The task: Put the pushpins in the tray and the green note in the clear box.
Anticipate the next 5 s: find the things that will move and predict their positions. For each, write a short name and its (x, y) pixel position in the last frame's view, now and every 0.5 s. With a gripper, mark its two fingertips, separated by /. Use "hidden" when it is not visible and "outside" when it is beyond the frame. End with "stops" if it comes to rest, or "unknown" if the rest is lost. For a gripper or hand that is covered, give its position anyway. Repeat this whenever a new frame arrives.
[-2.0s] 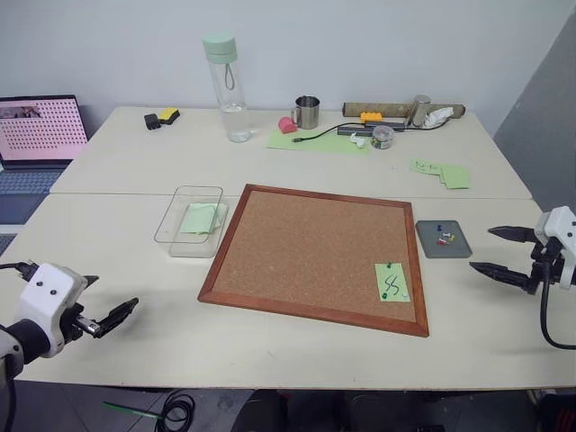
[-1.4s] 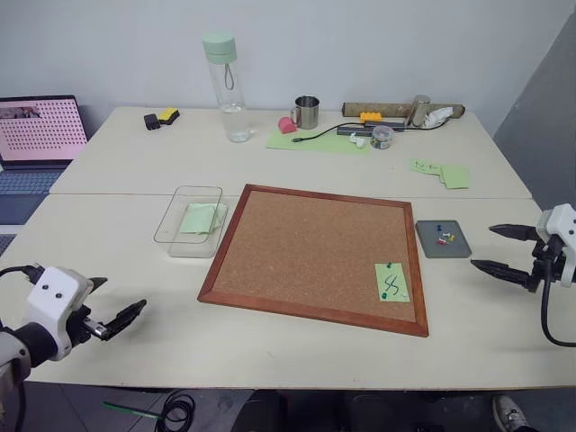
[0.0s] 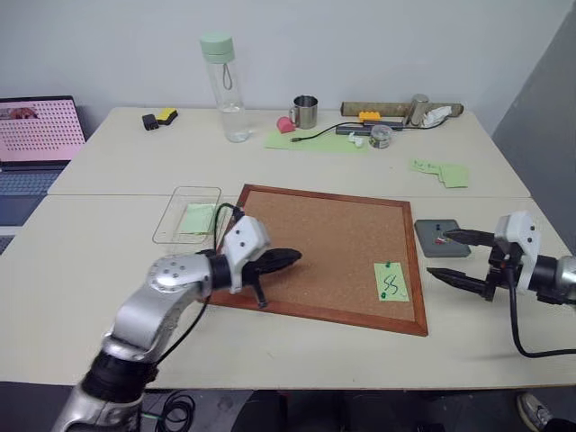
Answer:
green pushpin: (389, 265) (389, 265) (388, 263) (385, 262) (388, 260) (415, 239) (446, 235) (447, 233) (445, 227) stops
left gripper: (301, 257)/(298, 253) (337, 257)/(335, 254) (336, 256)/(333, 253) stops
right gripper: (427, 269)/(443, 234) (389, 270)/(402, 239) (385, 267)/(393, 248) (383, 263)/(385, 259) (386, 261)/(388, 257) (414, 240)/(416, 238) (443, 238)/(449, 233) (435, 244)/(458, 227) (430, 249)/(455, 229) (423, 281)/(436, 244) (394, 299)/(405, 265)

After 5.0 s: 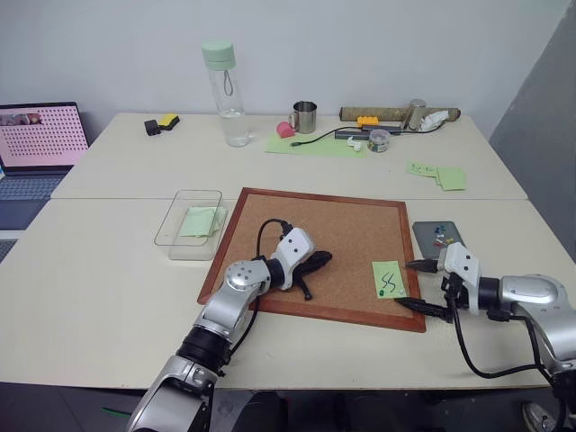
green note with writing: (389, 279) (389, 279) (388, 279) (387, 279) (386, 279) (386, 279) (386, 279) (386, 279) (385, 273) (382, 248) (374, 224)
clear pushpin: (400, 290) (398, 290) (402, 283) (427, 242) (439, 237) (441, 239) (440, 237) (440, 237) (439, 237) hidden hidden
green pushpin: (382, 293) (382, 293) (382, 293) (382, 293) (382, 293) (382, 293) (382, 293) (381, 292) (379, 287) (377, 263) (369, 243)
left gripper: (332, 257)/(329, 254) (332, 257)/(329, 254) (332, 257)/(330, 254) (333, 257)/(330, 254) (332, 257)/(330, 254) (332, 257)/(329, 254) (331, 257)/(329, 254) (330, 256)/(328, 253) (328, 256)/(324, 253) (318, 257)/(313, 252) (316, 245)/(305, 238)
right gripper: (394, 299)/(405, 265) (394, 295)/(399, 280) (399, 284)/(401, 281) (425, 243)/(426, 240) (437, 237)/(444, 232) (422, 242)/(441, 224) (389, 286)/(400, 256) (379, 296)/(385, 276) (377, 290)/(378, 285) (374, 267)/(377, 262) (366, 247)/(368, 241)

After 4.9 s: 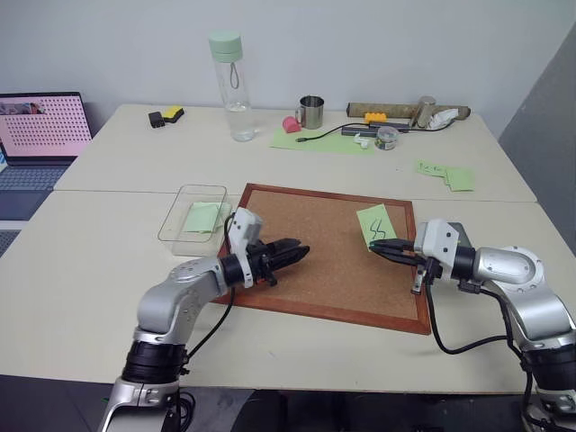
green note with writing: (377, 226) (360, 218) (347, 220) (344, 223) (341, 222) (323, 222) (276, 204) (228, 187) (189, 181) (182, 212) (182, 229)
green pushpin: (372, 245) (357, 239) (346, 244) (343, 244) (358, 233) (423, 210) (435, 223) (446, 235) (453, 243) hidden hidden
left gripper: (310, 248)/(301, 241) (339, 231)/(320, 229) (357, 221)/(334, 221) (354, 215)/(347, 215) (350, 216)/(346, 215) (333, 213)/(330, 212) (284, 196)/(281, 195) (235, 178)/(232, 177) (197, 173)/(194, 172) (193, 177)/(174, 176) (196, 201)/(162, 187)
right gripper: (369, 248)/(371, 243) (354, 243)/(356, 237) (342, 247)/(344, 241) (340, 248)/(341, 242) (356, 236)/(357, 230) (415, 210)/(418, 202) (395, 213)/(401, 193) (375, 215)/(384, 184) (360, 221)/(369, 183) (356, 226)/(366, 189) (373, 234)/(384, 199)

